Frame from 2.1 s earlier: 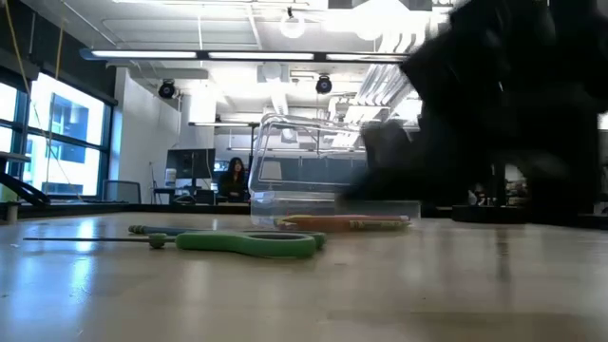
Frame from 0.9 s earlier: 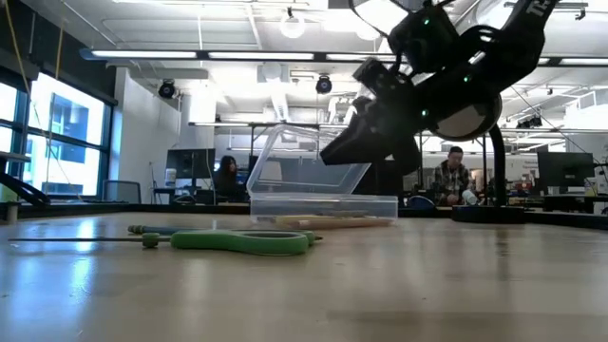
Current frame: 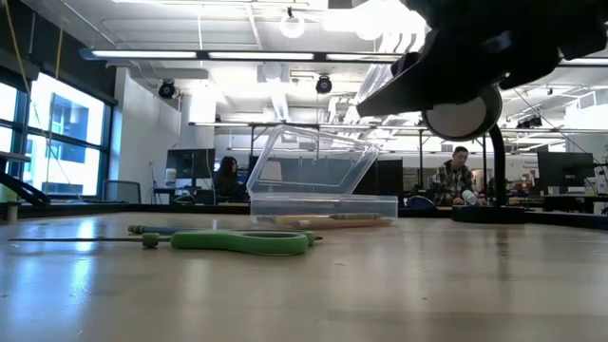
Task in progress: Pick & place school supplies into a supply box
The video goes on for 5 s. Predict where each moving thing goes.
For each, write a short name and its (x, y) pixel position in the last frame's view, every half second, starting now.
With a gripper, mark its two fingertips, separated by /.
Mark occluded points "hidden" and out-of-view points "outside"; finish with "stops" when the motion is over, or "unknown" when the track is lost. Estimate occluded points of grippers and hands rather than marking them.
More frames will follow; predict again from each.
green-handled scissors: (207, 241) (207, 241) (207, 241) (204, 242) (200, 242) (167, 246) (150, 245) stops
blue pencil: (224, 234) (224, 234) (224, 234) (224, 234) (224, 234) (196, 234) (187, 234) (227, 161) (341, 109) (392, 144) (337, 180)
robot's right gripper: (365, 107)/(359, 109) (330, 170)/(330, 168) (304, 228)/(310, 221) (308, 245)/(310, 238) (292, 238)/(296, 234) (209, 259)/(220, 253) (212, 271)/(215, 268) (227, 202)/(228, 201) (382, 120)/(382, 120) (400, 141)/(400, 141) (350, 167)/(350, 167)

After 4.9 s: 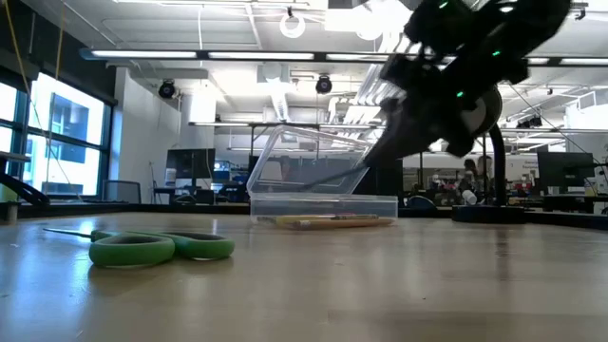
green-handled scissors: (148, 245) (148, 245) (148, 245) (148, 245) (148, 245) (148, 245) (147, 245) (143, 246) (145, 246) (150, 250) (252, 198)
blue pencil: (340, 175) (327, 194) (314, 214) (310, 222) stops
orange pencil: (342, 223) (346, 224) (351, 225) (354, 225) stops
yellow-handled scissors: (301, 219) (306, 220) (310, 221) stops
robot's right gripper: (366, 163)/(366, 163) (336, 192)/(335, 190) (346, 198)/(343, 193) (355, 143)/(352, 138) (352, 47)/(344, 60) (223, 145)/(237, 143) (213, 222)/(227, 219) (191, 207)/(208, 208) (188, 242)/(205, 239) (237, 288)/(237, 287) (281, 235)/(281, 235)

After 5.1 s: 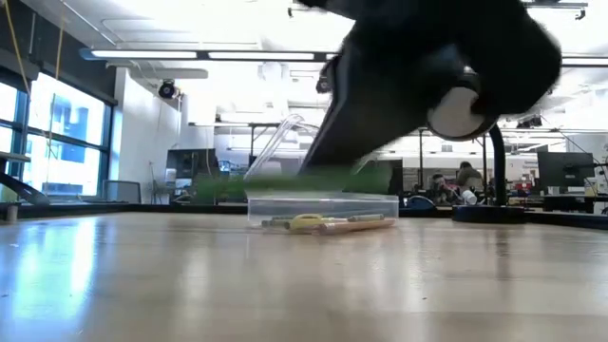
green-handled scissors: (277, 184) (397, 138) (381, 155) (365, 172) (324, 185) (295, 209) stops
blue pencil: (312, 222) (312, 222) (312, 222) (312, 222) (285, 222) (271, 221) (271, 221) (271, 221) (271, 221) (262, 221) (265, 221)
clear plastic box with hinged lid: (316, 179) (316, 179) (316, 179) (316, 179) (288, 176) (272, 174) (274, 176) (275, 178) (277, 183) (272, 197) (276, 205)
green crayon: (365, 218) (365, 218) (365, 218) (365, 218) (341, 218) (327, 218) stops
orange pencil: (356, 225) (356, 225) (356, 225) (356, 225) (328, 226) (311, 226) (311, 226) (311, 226) (311, 226) (301, 226) (304, 226)
yellow-handled scissors: (314, 221) (314, 221) (314, 221) (314, 221) (285, 221) (269, 221) (269, 221) (269, 221) (269, 221) (260, 222) (263, 222)
robot's left gripper: outside outside outside outside outside outside outside outside (288, 112)/(288, 112) (301, 171)/(302, 171) (298, 209)/(300, 208)
robot's right gripper: (303, 190)/(303, 189) (418, 135)/(418, 134) (426, 148)/(426, 148) (378, 163)/(378, 163) (326, 169)/(326, 169) (321, 175)/(320, 170) (359, 180)/(356, 176) (396, 87)/(393, 89) (476, 13)/(471, 19) (507, 17)/(500, 22) (512, 30)/(505, 33)

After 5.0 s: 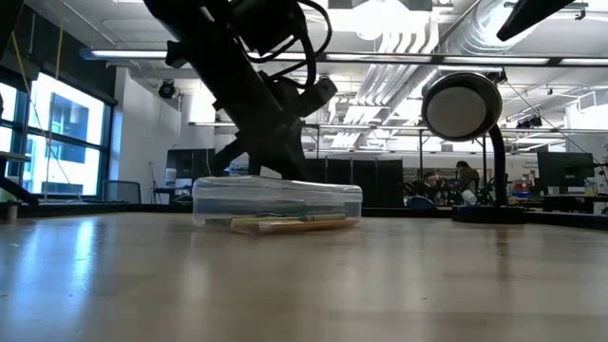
green-handled scissors: (295, 210) (309, 210) (311, 210) (311, 210) (306, 210) (302, 209) stops
blue pencil: (265, 221) (282, 221) stops
clear plastic box with hinged lid: (276, 205) (295, 205) (296, 205) (296, 205) (298, 205) (295, 205) stops
green crayon: (322, 218) (335, 219) (338, 219) (338, 219) (328, 217) (322, 217) stops
orange pencil: (304, 226) (314, 226) (316, 226) (316, 226) (306, 224) (301, 223) stops
robot's left gripper: (298, 209)/(300, 208) (310, 206)/(311, 206) (312, 207)/(312, 207) (312, 207)/(313, 207) (310, 207)/(311, 207) (304, 144)/(305, 144) (261, 140)/(263, 140) (177, 52)/(178, 51) (150, 35)/(148, 32) (135, 49)/(133, 47) (131, 116)/(127, 113)
robot's right gripper: (512, 30)/(505, 33) (468, 69)/(464, 74) (402, 170)/(402, 170) (331, 204)/(331, 204) (314, 205)/(314, 205) (316, 206)/(316, 206) (351, 139)/(351, 139) (495, 72)/(495, 72) (536, 18)/(535, 18) (504, 49)/(504, 49) (489, 69)/(489, 69)

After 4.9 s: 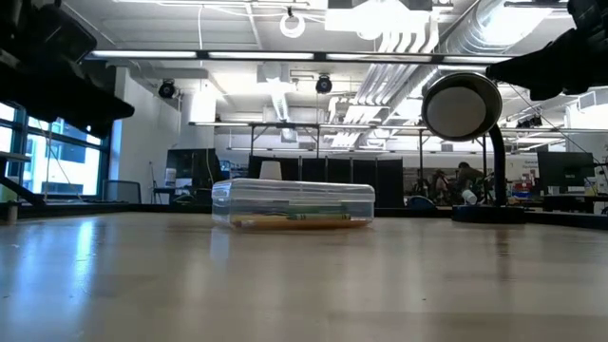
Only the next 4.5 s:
robot's left gripper: (133, 110)/(129, 107) (123, 127)/(119, 125) stops

